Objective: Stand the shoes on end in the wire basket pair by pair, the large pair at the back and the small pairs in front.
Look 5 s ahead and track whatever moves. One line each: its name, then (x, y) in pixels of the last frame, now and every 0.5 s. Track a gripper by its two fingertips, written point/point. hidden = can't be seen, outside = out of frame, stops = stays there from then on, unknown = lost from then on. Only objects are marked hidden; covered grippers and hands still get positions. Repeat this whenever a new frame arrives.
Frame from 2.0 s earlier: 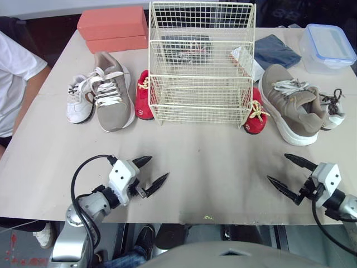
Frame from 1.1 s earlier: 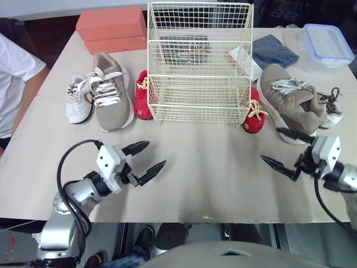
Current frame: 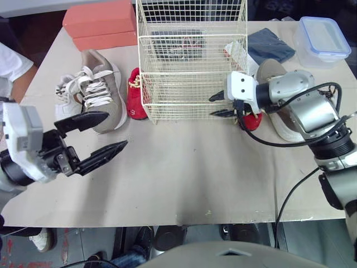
cream wire basket: (193, 65) (190, 65) (188, 70) (188, 73) stops
large taupe sneaker: (287, 100) (287, 100) (287, 100) (287, 100) (286, 100) (283, 100) (283, 99) (290, 81) (304, 8) (216, 44) (192, 71)
left gripper: (109, 114)/(128, 141) (98, 113)/(116, 143) (97, 118)/(113, 148) (100, 121)/(114, 153) (124, 121)/(133, 155) (165, 121)/(169, 157) (170, 109)/(175, 145) (165, 99)/(171, 137) (151, 67)/(157, 112) (126, 11)/(132, 65) (156, 40)/(163, 76)
right gripper: (209, 100)/(209, 114) (207, 104)/(207, 109) (207, 112)/(207, 117) (210, 113)/(209, 122) (240, 94)/(232, 118) (314, 100)/(289, 115) (315, 111)/(291, 114) (313, 93)/(308, 95) (334, 6)/(329, 11) (273, 39)/(273, 53) (244, 59)/(249, 73)

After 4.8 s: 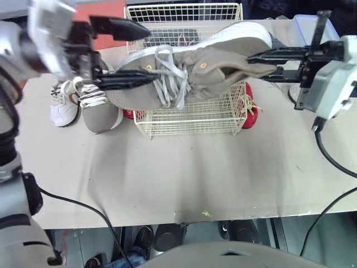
cream wire basket: (188, 73) (188, 73) (188, 73) (188, 73) (188, 73) (188, 73) (184, 73) (181, 74) (183, 73) (187, 71) (187, 71)
large taupe sneaker: (192, 68) (192, 75) (199, 66) (210, 32) (216, 14) (220, 18) (226, 14) (210, 8) (206, 22) (211, 36) (212, 37)
left gripper: (151, 33)/(159, 76) (165, 50)/(170, 76) (173, 54)/(177, 65) (184, 21)/(188, 23) (200, 0)/(204, 0) (206, 0)/(211, 2) (167, 0)/(185, 23) (134, 16)/(152, 46) (117, 32)/(135, 61) (115, 40)/(135, 67) (87, 42)/(108, 59)
right gripper: (246, 59)/(251, 74) (242, 60)/(247, 73) (270, 24)/(258, 50) (287, 0)/(262, 25) (268, 0)/(245, 0) (254, 0)/(248, 0) (254, 0)/(248, 0) (234, 0)/(228, 0) (225, 4)/(219, 11) (235, 19)/(222, 34) (254, 33)/(236, 60)

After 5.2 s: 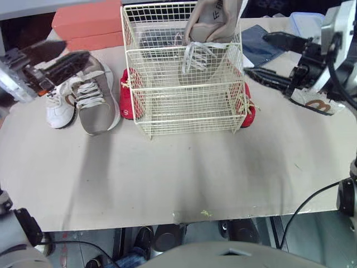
large taupe sneaker: (96, 94) (98, 92) (99, 91) (68, 50) (111, 20) (171, 16) (190, 20) (195, 20) (202, 22) (198, 36) (187, 22)
left gripper: (67, 43)/(90, 53) (79, 63)/(94, 70) (92, 83)/(98, 87) (44, 36)/(50, 42) (82, 7)/(89, 9) (145, 0)/(152, 0) (160, 0)/(181, 0) (149, 0)/(175, 0) (151, 0)/(170, 0) (162, 0)/(169, 0) (142, 0)/(151, 0)
right gripper: (263, 37)/(243, 70) (250, 45)/(233, 82) (238, 53)/(223, 94) (240, 43)/(223, 85) (242, 16)/(218, 40) (226, 0)/(210, 5) (218, 0)/(212, 0) (224, 0)/(220, 0) (227, 0)/(223, 1) (245, 0)/(224, 0) (243, 0)/(220, 0)

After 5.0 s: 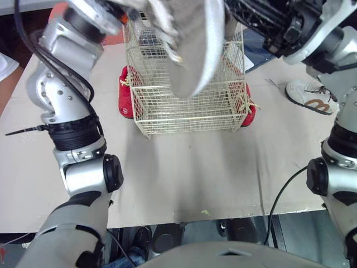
cream wire basket: (190, 69) (190, 69) (191, 69) (193, 68) (194, 68) (198, 67) (198, 67) (191, 68) stops
large taupe sneaker: (216, 36) (216, 36) (216, 36) (216, 36) (219, 35) (224, 35) (224, 35) (216, 36) stops
large taupe sneaker: (187, 22) (137, 3) (149, 6) (161, 10) (164, 23) (166, 33) (166, 35) (158, 36) stops
small red shoe: (247, 106) (247, 106) (247, 106) (247, 106) (247, 106) (247, 106) (247, 106) (247, 106) (247, 106) (247, 103) (282, 67)
left gripper: (142, 0)/(151, 0) outside outside (142, 0)/(149, 0) (137, 0)/(143, 2) (134, 14)/(152, 14) (141, 24)/(171, 33) (172, 24)/(191, 65) (181, 85)/(189, 121) (180, 90)/(189, 123) (186, 86)/(193, 121)
right gripper: (243, 0)/(220, 0) (248, 3)/(233, 22) (256, 2)/(238, 20) (264, 0)/(244, 19) (269, 0)/(248, 19) (272, 0)/(248, 24) (279, 25)/(254, 52) (291, 99)/(271, 113) (268, 107)/(247, 119) (259, 112)/(243, 122) (289, 79)/(284, 83)

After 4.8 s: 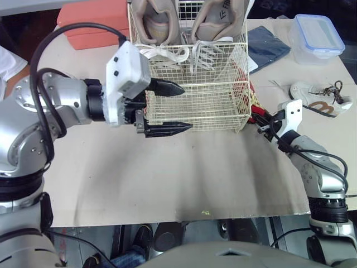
large taupe sneaker: (216, 36) (213, 36) (211, 36) (209, 35) stops
small red shoe: (249, 102) (330, 14) (286, 42) (243, 71) (209, 90) (219, 58) (231, 30) (237, 39) (245, 23) (228, 64) (220, 76)
left gripper: (185, 91)/(193, 126) (187, 78)/(194, 114) (189, 78)/(195, 111) (191, 79)/(196, 108) (193, 76)/(199, 100) (200, 49)/(208, 61) (210, 28)/(221, 34) (212, 42)/(221, 49) (182, 53)/(196, 85) (170, 52)/(188, 83) (167, 57)/(186, 86)
right gripper: (256, 110)/(251, 114) (337, 32)/(332, 36) (301, 52)/(299, 57) (264, 72)/(266, 78) (236, 80)/(240, 96) (251, 52)/(245, 89) (268, 40)/(249, 58) (257, 33)/(250, 39) (267, 12)/(261, 19) (242, 54)/(237, 63) (250, 54)/(229, 78)

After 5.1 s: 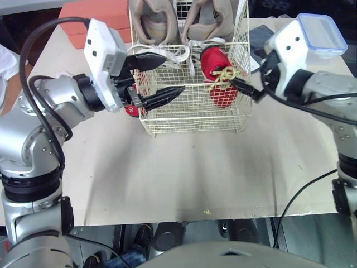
small red shoe: (135, 93) (135, 93) (135, 93) (133, 94) (90, 31) (159, 20) (194, 23) (214, 36) (216, 47) (213, 57) (212, 59)
left gripper: (167, 58)/(185, 87) (98, 46)/(123, 55) (127, 75)/(133, 85) (128, 81)/(131, 94) (73, 14)/(79, 23) (137, 3)/(145, 6) (172, 0)/(182, 0) (168, 0)/(184, 12) (174, 17)/(185, 40) (183, 39)/(189, 71) (184, 52)/(189, 68)
right gripper: (254, 51)/(229, 79) (263, 42)/(243, 76) (250, 55)/(234, 92) (250, 54)/(234, 94) (251, 44)/(234, 85) (238, 11)/(214, 28) (222, 0)/(210, 6) (230, 22)/(223, 31) (232, 37)/(224, 49) (230, 49)/(221, 63) (230, 54)/(221, 68)

